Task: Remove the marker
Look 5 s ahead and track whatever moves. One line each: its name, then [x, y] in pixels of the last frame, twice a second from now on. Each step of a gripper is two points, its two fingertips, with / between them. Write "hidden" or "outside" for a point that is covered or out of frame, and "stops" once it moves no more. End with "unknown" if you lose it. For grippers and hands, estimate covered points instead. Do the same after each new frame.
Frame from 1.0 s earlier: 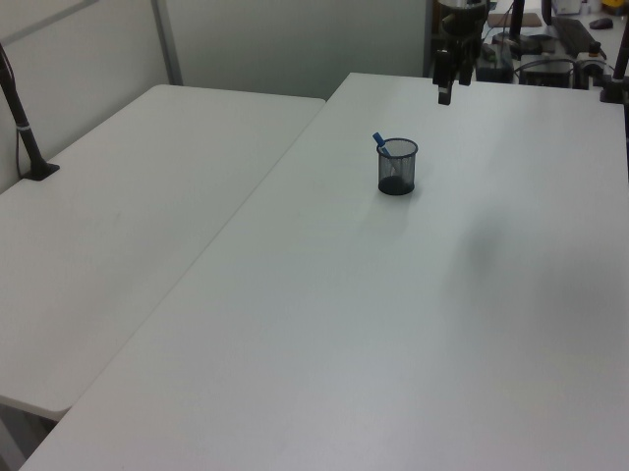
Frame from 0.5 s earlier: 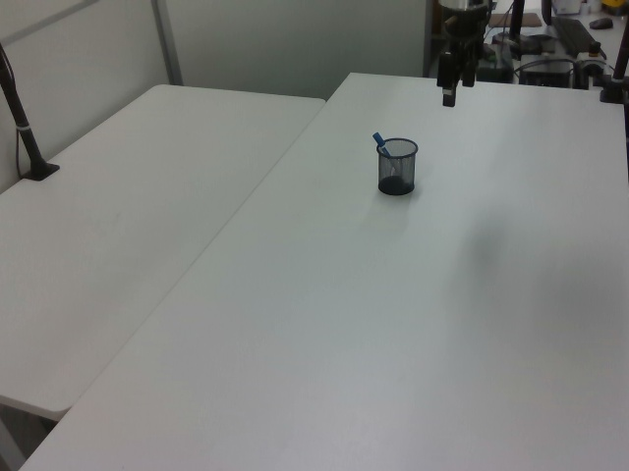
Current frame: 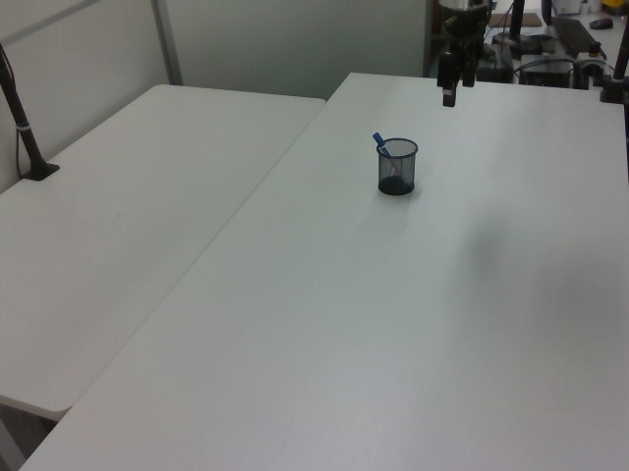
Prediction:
blue and white marker: [390, 159] [390, 159] [390, 159] [390, 159] [390, 159] [390, 159] [390, 159] [390, 159] [391, 159] [389, 157] [385, 134]
gripper: [467, 87]/[449, 106] [467, 88]/[450, 106] [467, 88]/[450, 106] [467, 88]/[450, 106] [456, 83]/[437, 99] [426, 93]/[407, 107] [395, 113]/[379, 125] [384, 128]/[371, 139] [382, 134]/[374, 140] [378, 137]/[374, 140] [372, 113]/[369, 116]

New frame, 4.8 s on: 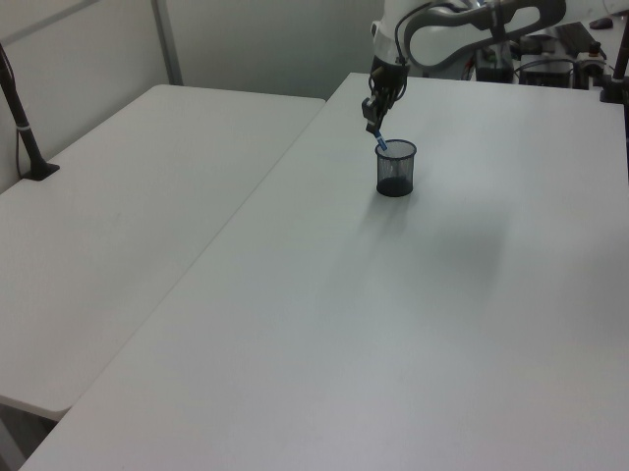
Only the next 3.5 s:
blue and white marker: [387, 154] [383, 112] [390, 103] [408, 165] [409, 232] [403, 247] stops
gripper: [375, 129]/[371, 132] [370, 79]/[366, 81] [376, 69]/[372, 72] [385, 138]/[381, 141] [381, 208]/[378, 212] [374, 225]/[368, 232] [367, 222]/[355, 236] [378, 159]/[357, 181]

